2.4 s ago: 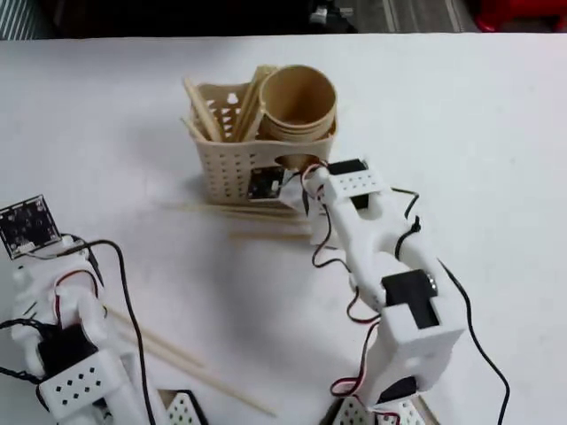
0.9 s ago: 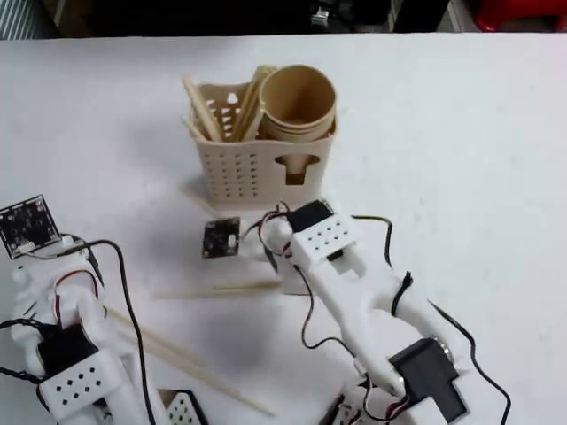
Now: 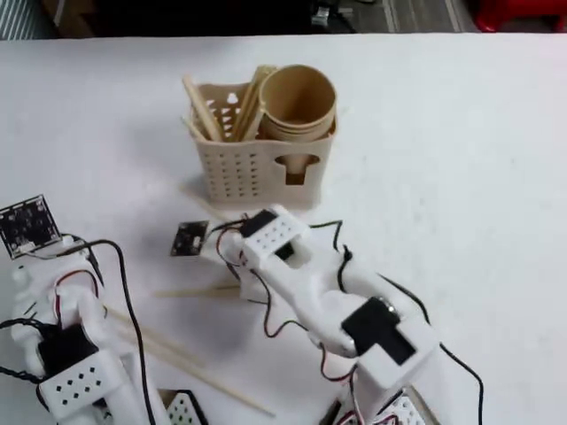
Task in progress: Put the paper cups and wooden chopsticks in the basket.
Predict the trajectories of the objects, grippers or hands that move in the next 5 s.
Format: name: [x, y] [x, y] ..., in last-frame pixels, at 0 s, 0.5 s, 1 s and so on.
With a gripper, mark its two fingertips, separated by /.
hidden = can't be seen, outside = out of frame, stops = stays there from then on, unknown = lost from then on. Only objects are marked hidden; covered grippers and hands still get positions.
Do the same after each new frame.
wooden chopstick: [234, 229] [230, 273] [230, 281] stops
wooden chopstick: [225, 292] [225, 285] [219, 282] [217, 283] [216, 283] [215, 283] [219, 275] [220, 258] [220, 209] [217, 110] [215, 82]
wooden chopstick: [285, 284] [285, 291] [285, 296] [283, 294] [281, 292] [279, 290] hidden hidden [267, 243] [238, 145] [229, 109]
right gripper: [248, 295]/[251, 241] [236, 290]/[242, 271] [232, 288]/[236, 279] [231, 288]/[234, 279] [229, 288]/[233, 279] [226, 289]/[230, 279] [223, 281]/[228, 270] [230, 268]/[235, 258] [227, 212]/[233, 204] [208, 90]/[219, 86] [211, 76]/[225, 71]

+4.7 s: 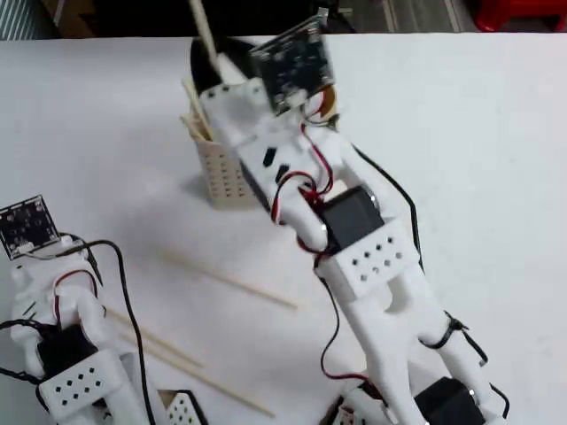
wooden chopstick: [229, 280] [229, 280] [229, 280] [229, 280] [229, 280] [229, 280] [230, 279] [243, 276] [287, 266] [307, 247] [312, 241]
wooden chopstick: [215, 71] [214, 90] [213, 109] [212, 124] stops
wooden chopstick: [226, 106] [231, 110] [237, 114] [241, 117] stops
left gripper: [67, 257]/[60, 257] [67, 257]/[60, 257] [67, 257]/[60, 257] [67, 257]/[60, 257] [67, 257]/[60, 257] [67, 257]/[60, 257] [67, 257]/[60, 257] [69, 256]/[61, 256] [85, 256]/[71, 250] [124, 272]/[98, 244] [133, 301]/[104, 268]
right gripper: [200, 41]/[213, 39] [218, 99]/[233, 92] [236, 157]/[254, 146] [247, 209]/[266, 193] [230, 233]/[246, 217] [213, 257]/[227, 240] [201, 274]/[211, 259] [220, 266]/[225, 259] [279, 260]/[285, 256] [302, 246]/[309, 243] [307, 242]/[315, 238]

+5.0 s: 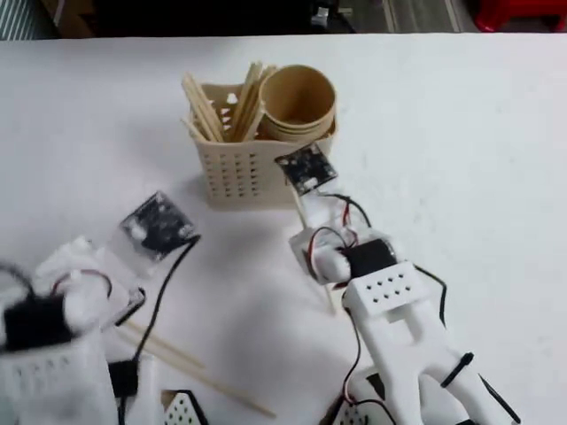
wooden chopstick: [312, 241] [324, 237] stops
wooden chopstick: [140, 328] [140, 328] [140, 328] [140, 328] [140, 328] [140, 328] [138, 323] [135, 314] [139, 309] [145, 304] [145, 304]
wooden chopstick: [198, 375] [198, 375] [198, 375] [198, 375] [198, 375] [198, 375] [199, 370] [201, 362] [202, 357] [204, 352] [204, 352]
left gripper: [133, 301]/[104, 268] [140, 341]/[138, 297] [147, 344]/[145, 303] [154, 347]/[151, 309] [158, 324]/[150, 288] [148, 334]/[139, 298] [142, 345]/[133, 308] [143, 338]/[133, 302] [147, 338]/[139, 300] [152, 339]/[147, 299] [153, 325]/[149, 285]
right gripper: [307, 242]/[315, 238] [320, 237]/[327, 235] stops

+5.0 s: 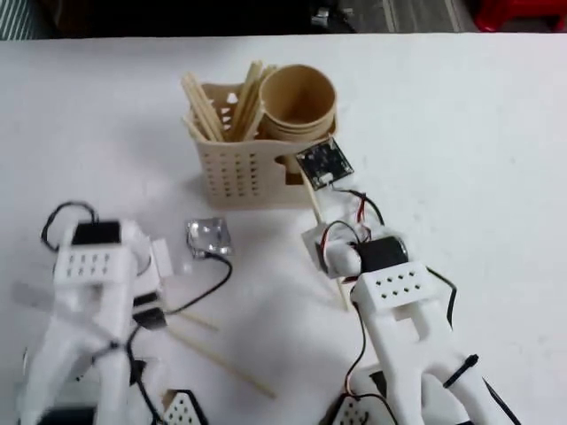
wooden chopstick: [145, 304] [145, 304] [145, 300] [145, 297] [145, 294] [144, 292] [144, 288] [145, 284] [143, 290] [138, 307] [132, 310]
wooden chopstick: [204, 352] [204, 352] [205, 351] [206, 349] [206, 348] [213, 331] [218, 315] [221, 306] [219, 305] [214, 299] [215, 298]
left gripper: [153, 325]/[149, 285] [167, 339]/[163, 289] [170, 341]/[166, 292] [174, 342]/[170, 296] [177, 344]/[173, 299] [183, 327]/[177, 297] [187, 313]/[181, 295] [189, 307]/[184, 293] [191, 308]/[187, 295] [193, 307]/[192, 297] [186, 309]/[185, 299]

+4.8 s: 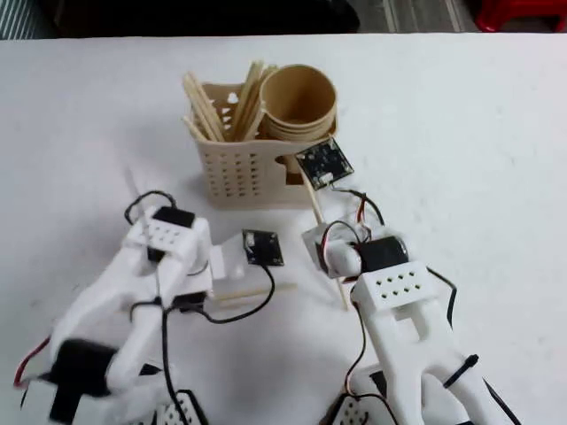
wooden chopstick: [324, 237] [324, 237] [320, 235] [317, 238] [318, 240] [319, 239] [319, 239] [319, 239] [319, 239] [314, 248] [290, 250]
wooden chopstick: [139, 308] [120, 312] [98, 288] [102, 242] [132, 174] [168, 128] [204, 98] [223, 88] [219, 110] [217, 119] [217, 119]
wooden chopstick: [217, 298] [211, 298] [184, 262] [170, 201] [170, 119] [189, 74] [218, 55] [238, 66] [244, 119] [247, 140] [247, 140]
left gripper: [190, 307]/[190, 297] [179, 311]/[178, 300] [154, 280]/[150, 271] [138, 229]/[132, 221] [156, 142]/[146, 136] [190, 82]/[179, 78] [223, 51]/[211, 48] [233, 52]/[213, 48] [207, 101]/[169, 91] [177, 150]/[133, 143] [156, 178]/[114, 178]
right gripper: [320, 237]/[327, 235] [320, 237]/[327, 235] [313, 232]/[321, 229] [309, 234]/[317, 231] [310, 236]/[318, 232] [312, 235]/[320, 231] [312, 235]/[320, 231] [312, 235]/[320, 231] [312, 235]/[320, 231] [309, 246]/[316, 242] [287, 250]/[294, 245]

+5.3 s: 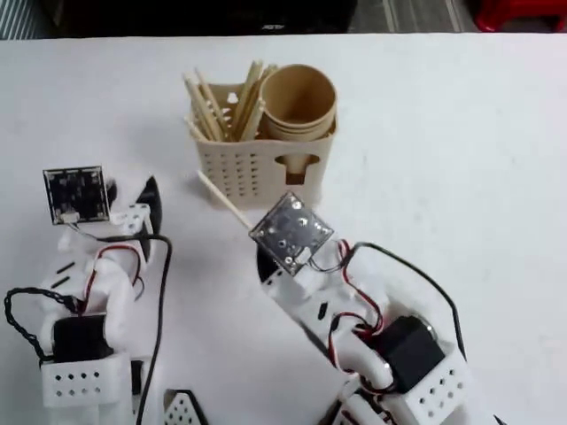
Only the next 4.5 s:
wooden chopstick: [260, 238] [229, 233] [236, 204] [220, 118] [236, 102] [233, 136] [226, 151] stops
left gripper: [152, 175]/[112, 179] [198, 171]/[157, 166] [178, 167]/[139, 166] [159, 175]/[122, 182] [159, 175]/[122, 182] [146, 178]/[121, 183] [124, 183]/[117, 184] [128, 197]/[122, 197] [153, 236]/[146, 235] [173, 279]/[166, 277]
right gripper: [258, 239]/[265, 234] [222, 231]/[230, 225] [230, 207]/[239, 202] [214, 109]/[226, 105] [233, 88]/[244, 83] [250, 143]/[260, 138] [285, 206]/[292, 204] [311, 225]/[318, 223] [324, 241]/[331, 239] [353, 279]/[360, 277]

